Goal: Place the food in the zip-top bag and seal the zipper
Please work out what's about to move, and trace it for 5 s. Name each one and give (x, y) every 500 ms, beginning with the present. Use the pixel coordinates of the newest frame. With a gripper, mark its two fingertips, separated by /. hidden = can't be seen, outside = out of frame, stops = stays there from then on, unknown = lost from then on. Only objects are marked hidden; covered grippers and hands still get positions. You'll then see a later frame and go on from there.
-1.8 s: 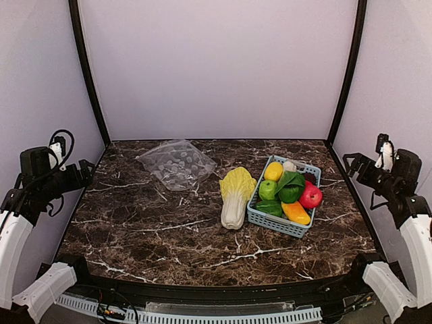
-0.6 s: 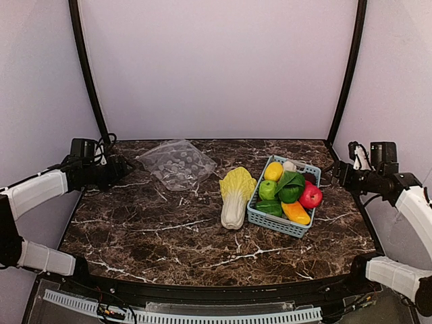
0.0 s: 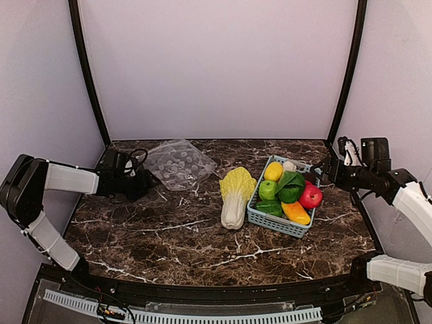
clear zip-top bag: (178, 164) (178, 164) (178, 165) (178, 164) (175, 171) (178, 200) (178, 219) stops
left gripper: (158, 184)/(161, 180) (166, 184)/(168, 181) (173, 185)/(175, 182) (171, 185)/(172, 183) (157, 187)/(157, 185) (159, 222)/(160, 220) (175, 257)/(177, 254) (160, 220)/(162, 216) (142, 205)/(145, 200) (133, 211)/(135, 206) (133, 216)/(135, 211)
right gripper: (315, 178)/(311, 168) (315, 176)/(311, 165) (315, 173)/(311, 163) (317, 169)/(313, 159) (313, 165)/(309, 156) (287, 172)/(286, 167) (273, 177)/(272, 174) (275, 175)/(275, 171) (279, 173)/(279, 169) stops

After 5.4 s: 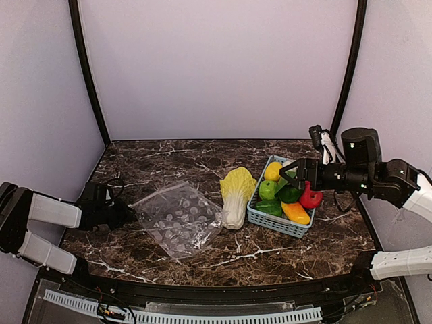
clear zip-top bag: (178, 218) (177, 212) (175, 202) (164, 188) (140, 184) (175, 219) (182, 228) (185, 233) (187, 234) (193, 234) (197, 230)
left gripper: (136, 218)/(136, 213) (130, 202)/(131, 199) (125, 178)/(126, 176) (127, 143)/(127, 141) (133, 141)/(133, 139) (158, 174)/(158, 172) (167, 189)/(167, 187) (171, 197)/(171, 195) (175, 198)/(175, 196) (178, 196)/(180, 190) (184, 191)/(184, 181)
right gripper: (279, 173)/(280, 169) (279, 175)/(279, 171) (276, 175)/(276, 172) (273, 170)/(273, 166) (264, 163)/(262, 158) (217, 179)/(225, 162) (205, 184)/(206, 170) (200, 186)/(198, 174) (199, 189)/(199, 180) (203, 191)/(204, 186) (207, 185)/(207, 183)

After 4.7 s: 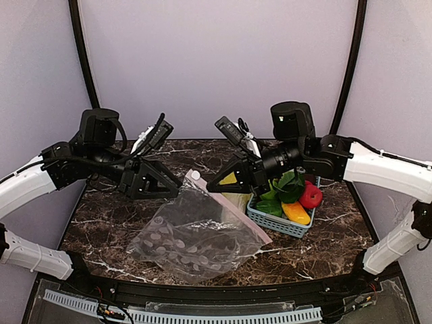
clear zip-top bag: (197, 234) (197, 229) (196, 230) (195, 233) (194, 238) stops
left gripper: (179, 194)/(183, 185) (187, 189)/(186, 179) (189, 183)/(189, 179) (190, 186)/(190, 184) (189, 191)/(189, 189) (189, 193)/(189, 191) (189, 193)/(189, 191) (189, 194)/(189, 192) (189, 196)/(189, 194) (189, 195)/(189, 193) (189, 193)/(189, 191)
right gripper: (207, 189)/(207, 186) (206, 184)/(206, 181) (205, 185)/(205, 182) (199, 185)/(201, 178) (190, 186)/(193, 174) (188, 188)/(191, 178) (191, 186)/(191, 181) stops

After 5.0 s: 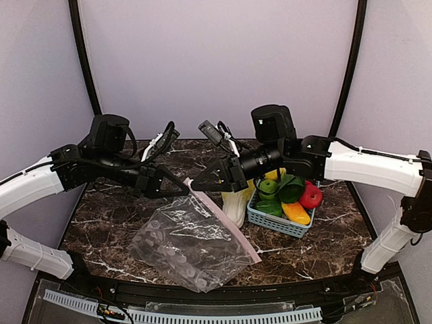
clear zip-top bag: (192, 240) (191, 239) (190, 240) (192, 237) (193, 235) (194, 233) (187, 225) (185, 222) (186, 221) (183, 215) (177, 210)
left gripper: (189, 192)/(189, 190) (189, 191)/(189, 188) (189, 192)/(189, 190) (190, 189)/(190, 187) (189, 186)/(189, 184) (187, 182)/(187, 180) (178, 174)/(178, 172) (172, 170)/(172, 168) (170, 169)/(170, 167) (167, 164)/(167, 162) (162, 159)/(162, 157)
right gripper: (190, 187)/(190, 184) (190, 185)/(190, 183) (192, 188)/(192, 185) (198, 190)/(198, 188) (204, 192)/(204, 190) (208, 194)/(208, 192) (210, 195)/(210, 193) (215, 198)/(215, 196) (220, 198)/(220, 196) (221, 200)/(221, 198) (224, 208)/(224, 206)

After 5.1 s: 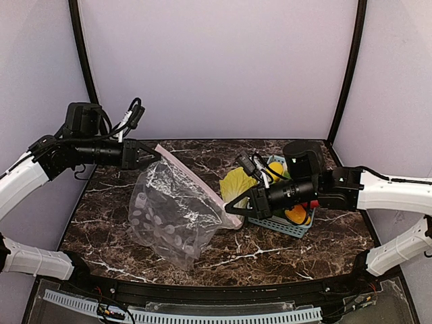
clear zip-top bag: (175, 209) (173, 204) (171, 203) (175, 204) (181, 211) (185, 216) (187, 218) (188, 219) (188, 219) (187, 218) (195, 200)
left gripper: (161, 157)/(161, 155) (157, 154)/(157, 152) (154, 153)/(154, 151) (159, 156)/(159, 154) (159, 166)/(159, 164) (161, 174)/(161, 171) (161, 176)/(161, 174) (161, 176)/(161, 174) (161, 177)/(161, 175) (161, 174)/(161, 171) (155, 160)/(156, 156)
right gripper: (225, 209)/(225, 207) (225, 212)/(225, 210) (225, 213)/(225, 211) (226, 219)/(226, 216) (226, 199)/(227, 195) (221, 197)/(221, 193) (212, 195)/(211, 191) (207, 198)/(207, 194) (203, 198)/(203, 196) (203, 198)/(203, 196) (210, 185)/(210, 183)

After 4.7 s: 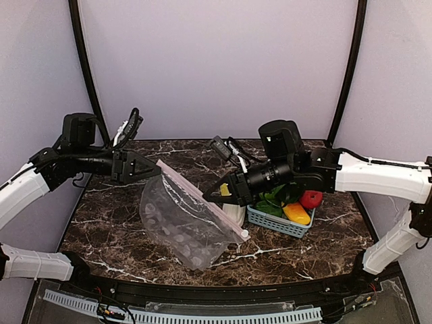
clear zip-top bag: (187, 217) (203, 185) (190, 196) (189, 199) (188, 201) (188, 202) (188, 201) (187, 192) (185, 183) (182, 183) (179, 189)
left gripper: (161, 172)/(161, 169) (150, 150)/(152, 143) (177, 170)/(175, 166) (178, 179)/(178, 176) (179, 178)/(179, 176) (178, 180)/(178, 178) (176, 183)/(176, 181) (172, 174)/(172, 172) (166, 162)/(166, 160) (164, 164)/(164, 162) (168, 174)/(168, 172)
right gripper: (203, 198)/(203, 196) (217, 173)/(217, 171) (189, 183)/(189, 181) (182, 182)/(182, 180) (179, 186)/(179, 184) (179, 187)/(179, 185) (180, 186)/(180, 184) (192, 182)/(192, 180) (207, 177)/(207, 175) (215, 176)/(215, 173) (221, 177)/(220, 172)

